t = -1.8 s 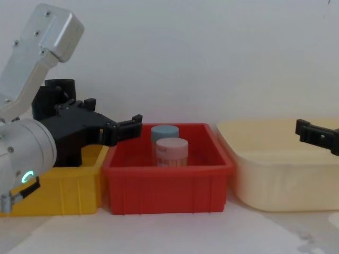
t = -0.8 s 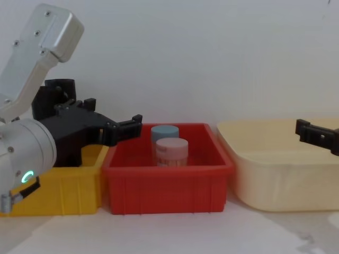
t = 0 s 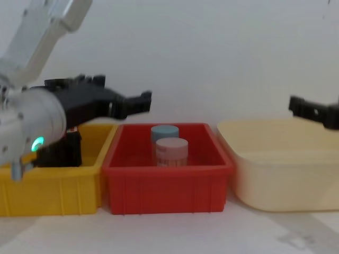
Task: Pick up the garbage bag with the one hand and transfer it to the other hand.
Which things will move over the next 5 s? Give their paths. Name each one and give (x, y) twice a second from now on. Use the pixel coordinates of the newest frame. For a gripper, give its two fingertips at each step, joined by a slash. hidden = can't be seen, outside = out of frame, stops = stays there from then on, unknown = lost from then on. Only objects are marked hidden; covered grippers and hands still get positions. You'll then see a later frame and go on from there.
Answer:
left gripper: (148, 102)/(101, 85) (138, 30)/(90, 13) (67, 21)/(19, 6) (47, 42)/(5, 29) (33, 63)/(0, 50) (27, 82)/(1, 71) (40, 96)/(12, 93) (66, 102)/(40, 97) (75, 103)/(49, 98) stops
right gripper: (292, 105)/(338, 94) (249, 29)/(289, 32) (164, 0)/(195, 0) (157, 9)/(190, 12) (162, 25)/(196, 29) (173, 44)/(206, 46) (175, 57)/(209, 58) (173, 58)/(207, 59) (166, 77)/(201, 76) (154, 101)/(188, 99) (149, 121)/(181, 117)

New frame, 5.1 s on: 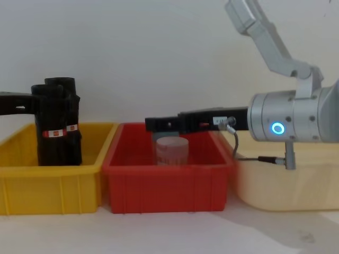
black garbage bag roll: (52, 134) (52, 134) (51, 134) (51, 133) (52, 131) (59, 112) (90, 62) (155, 42) (219, 22) (262, 24) (277, 28)
pink-lidded toothpick jar: (172, 162) (172, 162) (171, 162) (171, 162) (170, 160) (172, 141) (198, 92) (261, 80) (323, 69) hidden (337, 149)
left gripper: (77, 104)/(50, 98) (77, 104)/(50, 98) (73, 104)/(52, 98) (70, 104)/(53, 97) (67, 102)/(55, 95) (71, 82)/(61, 75) (98, 31)/(88, 25) (160, 17)/(150, 14) (223, 3)/(212, 2) (266, 0)/(255, 0) (284, 0)/(273, 0)
right gripper: (148, 125)/(180, 120) (150, 142)/(180, 132) (151, 145)/(178, 136) (152, 149)/(176, 140) (152, 149)/(175, 140) (156, 127)/(178, 119) (183, 74)/(205, 67) (247, 63)/(266, 57) (310, 52)/(327, 47) outside outside

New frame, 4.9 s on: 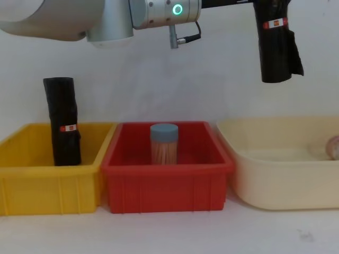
black garbage bag roll: (276, 28) (280, 29) (279, 29) (279, 29) (278, 30) (279, 29) (279, 28) (299, 40) (325, 55) (336, 72) (337, 92)
left gripper: (283, 0)/(272, 0) (289, 0)/(278, 0) (289, 0)/(278, 0) (290, 0)/(278, 0) (290, 0)/(279, 0) (292, 0)/(275, 0) stops
right gripper: outside (317, 50)/(338, 45) (296, 51)/(320, 44) (275, 52)/(302, 44) (254, 53)/(283, 43) (256, 51)/(283, 42) (258, 50)/(282, 40) (279, 54)/(303, 45) (304, 60)/(329, 51) (318, 66)/(338, 55) (323, 70)/(338, 58)

